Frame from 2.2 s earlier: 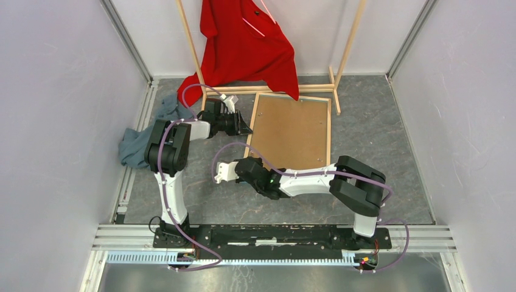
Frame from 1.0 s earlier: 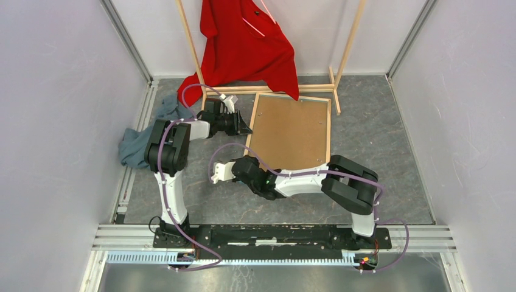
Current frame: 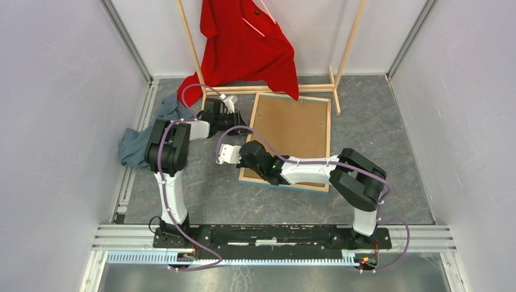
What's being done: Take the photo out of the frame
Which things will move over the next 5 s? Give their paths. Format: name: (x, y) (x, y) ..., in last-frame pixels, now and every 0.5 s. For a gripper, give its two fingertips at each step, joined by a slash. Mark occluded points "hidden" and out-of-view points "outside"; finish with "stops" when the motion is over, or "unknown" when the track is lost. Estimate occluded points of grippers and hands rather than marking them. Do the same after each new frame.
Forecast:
wooden picture frame: (289, 140) (289, 140) (289, 140) (289, 140) (288, 141) (286, 141) (283, 143) (281, 145) (281, 145) (280, 150) (277, 150)
robot's right gripper: (248, 151)/(248, 148) (248, 154)/(249, 151) (249, 155)/(249, 152) (253, 157)/(253, 154) (262, 150)/(262, 147) (310, 123)/(312, 120) (307, 135)/(309, 132) stops

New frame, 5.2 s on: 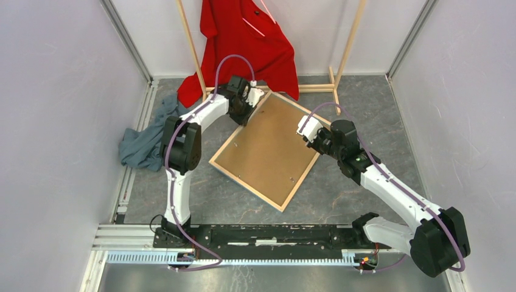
wooden picture frame: (274, 148) (273, 151) (273, 158) (273, 159) (273, 159) (273, 159) (273, 159) (273, 157) (271, 150) (273, 144) (274, 143)
robot's left gripper: (244, 123)/(246, 125) (246, 123)/(247, 125) (247, 127)/(251, 134) (235, 115)/(248, 128) (211, 155)/(224, 166) (205, 152)/(217, 161) (207, 154)/(217, 161) (210, 154)/(216, 158) (217, 138)/(220, 140) (224, 125)/(227, 127) (220, 117)/(231, 125)
robot's right gripper: (308, 136)/(310, 133) (313, 132)/(315, 129) (329, 127)/(332, 125) (334, 130)/(337, 128) (332, 132)/(335, 130) (334, 132)/(336, 130) (334, 134)/(337, 132) (336, 135)/(339, 133) (332, 138)/(335, 136) (336, 143)/(339, 141) (339, 136)/(342, 133)

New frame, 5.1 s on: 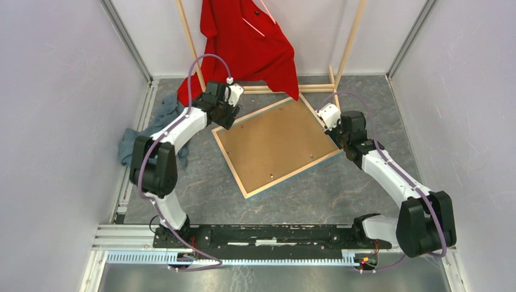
wooden picture frame: (274, 143) (274, 143) (274, 143) (274, 143) (275, 145) (276, 147) (278, 147) (282, 143) stops
robot's left gripper: (219, 116)/(232, 124) (219, 136)/(231, 144) (216, 142)/(228, 151) (213, 139)/(229, 150) (210, 138)/(227, 149) (208, 138)/(225, 148) (208, 139)/(226, 143) (221, 137)/(237, 137) (231, 124)/(246, 124) (229, 127)/(244, 127) (223, 129)/(239, 130)
robot's right gripper: (339, 135)/(341, 133) (334, 140)/(336, 138) (334, 147)/(336, 144) (333, 148)/(335, 145) (327, 158)/(328, 155) (321, 166)/(322, 162) (321, 133)/(323, 130) (334, 131)/(336, 129) (337, 135)/(340, 133) (347, 139)/(350, 138) (338, 145)/(341, 143)

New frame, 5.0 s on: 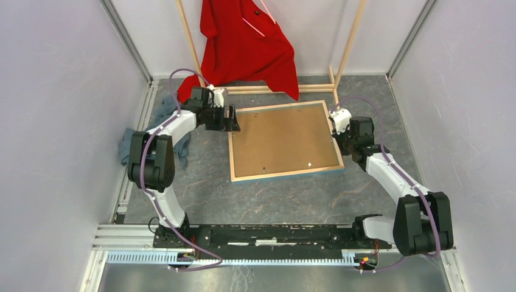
robot's left gripper: (224, 129)/(239, 130) (222, 129)/(238, 130) (222, 129)/(238, 130) (256, 124)/(267, 140) (276, 157)/(280, 176) (274, 164)/(277, 179) (275, 168)/(277, 177) (278, 172)/(278, 176) stops
robot's right gripper: (339, 144)/(342, 143) (342, 141)/(345, 140) (328, 119)/(331, 117) (329, 131)/(332, 130) (330, 132)/(332, 130) (329, 132)/(332, 130) (330, 134)/(332, 132) (333, 134)/(335, 132) stops

